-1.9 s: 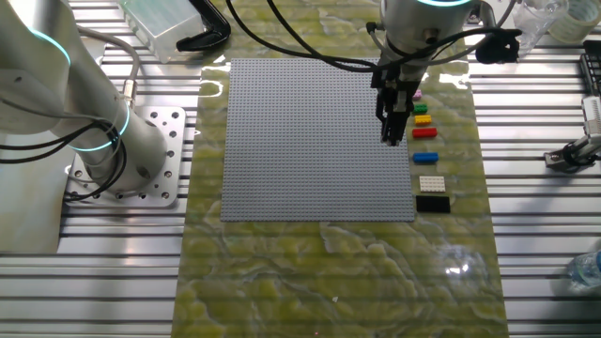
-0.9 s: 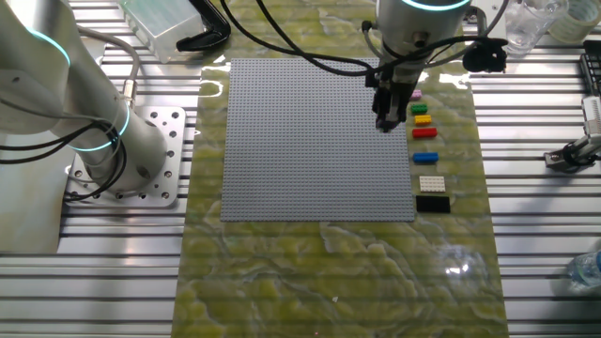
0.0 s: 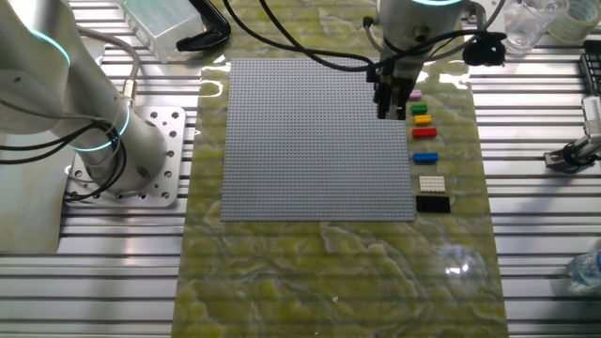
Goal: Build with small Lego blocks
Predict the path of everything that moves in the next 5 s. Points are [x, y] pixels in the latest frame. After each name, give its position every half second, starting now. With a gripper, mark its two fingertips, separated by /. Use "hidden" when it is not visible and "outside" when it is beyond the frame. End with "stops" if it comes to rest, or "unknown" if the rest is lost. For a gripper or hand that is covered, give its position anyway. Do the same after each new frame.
gripper: [383, 113]/[383, 113] [396, 112]/[396, 112] [409, 114]/[409, 114] [411, 121]/[411, 121] [421, 119]/[421, 119] [419, 121]/[419, 121] [419, 123]/[419, 123] [420, 124]/[420, 124] [418, 124]/[419, 132] [423, 129]/[424, 138] [431, 121]/[432, 139]

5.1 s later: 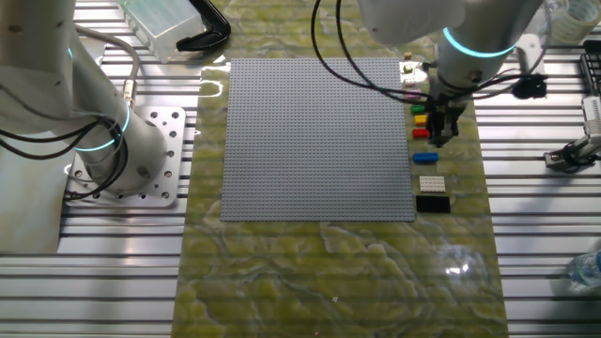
gripper: [430, 123]/[431, 140] [427, 124]/[428, 138] [428, 128]/[429, 136] [426, 128]/[427, 136] [425, 126]/[426, 134] [425, 127]/[426, 135] [424, 127]/[425, 135] [425, 127]/[426, 135] [427, 122]/[428, 130] [431, 129]/[433, 137] [439, 149]/[442, 167]

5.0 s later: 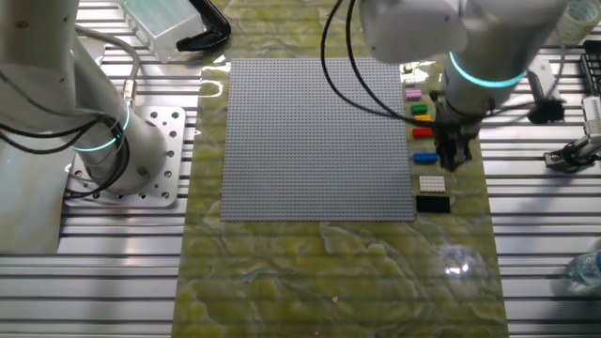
gripper: [439, 145]/[442, 163] [436, 175]/[440, 194] [436, 188]/[439, 207] [440, 189]/[443, 208] [439, 191]/[441, 209] [438, 192]/[439, 211] [435, 193]/[437, 212] stops

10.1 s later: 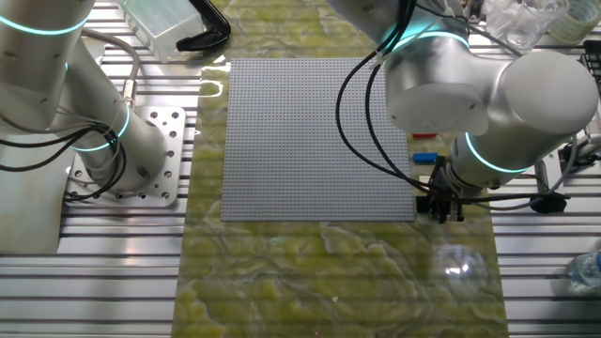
black Lego plate: [433, 204] [433, 203] [429, 201] [408, 204] [399, 205] stops
gripper: [431, 197]/[432, 211] [431, 196]/[432, 209] [423, 194]/[424, 208] [400, 197]/[401, 210] [398, 198]/[399, 212] stops

